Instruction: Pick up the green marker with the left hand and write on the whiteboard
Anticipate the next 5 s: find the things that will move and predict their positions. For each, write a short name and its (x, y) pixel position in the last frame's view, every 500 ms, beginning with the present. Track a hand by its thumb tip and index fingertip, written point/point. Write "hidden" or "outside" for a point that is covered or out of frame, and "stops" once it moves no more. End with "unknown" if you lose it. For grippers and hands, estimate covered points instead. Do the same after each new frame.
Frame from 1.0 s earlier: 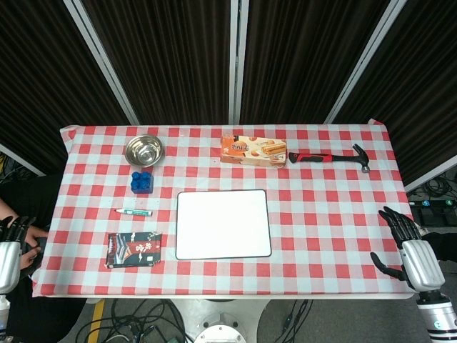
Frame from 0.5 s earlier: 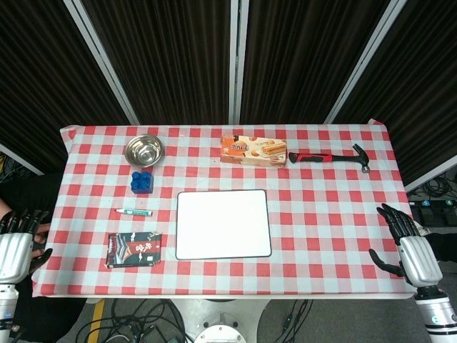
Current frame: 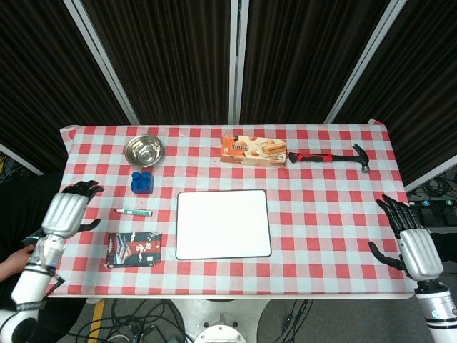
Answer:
green and white marker: (134, 212) (134, 212) (134, 212) (134, 212) (136, 211) (155, 210) (197, 217) (201, 217) (209, 219) (209, 222) (200, 221)
left robot hand: (99, 220)/(103, 189) (129, 213)/(134, 193) (137, 214)/(141, 199) (144, 214)/(145, 203) (149, 212)/(150, 204) (164, 212)/(166, 202) (203, 220)/(205, 211) (206, 219)/(209, 210) (213, 221)/(214, 212) (214, 224)/(216, 214) (205, 223)/(207, 214)
right robot hand: (370, 242)/(377, 200) (376, 242)/(384, 201) (376, 242)/(385, 201) (377, 244)/(385, 203) (379, 245)/(387, 204) (379, 245)/(388, 204) (375, 245)/(382, 204) (375, 246)/(382, 204) (379, 247)/(387, 205) stops

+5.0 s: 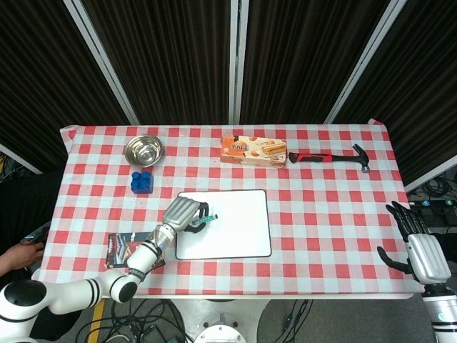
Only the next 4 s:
green and white marker: (200, 221) (225, 226) (217, 226) (209, 229) (230, 231) (205, 214) (172, 202) (155, 202) (144, 202)
left robot hand: (205, 223)/(207, 214) (229, 229)/(231, 220) (221, 229)/(224, 221) (213, 232)/(215, 223) (233, 234)/(236, 226) (208, 218)/(210, 209) (157, 209)/(157, 192) (109, 214)/(105, 185) (80, 217)/(74, 181)
right robot hand: (378, 247)/(386, 206) (389, 250)/(399, 208) (384, 248)/(393, 206) (382, 247)/(390, 205) (388, 248)/(398, 206) (385, 248)/(395, 205) (384, 247)/(393, 205) (386, 247)/(397, 205) (388, 247)/(398, 205)

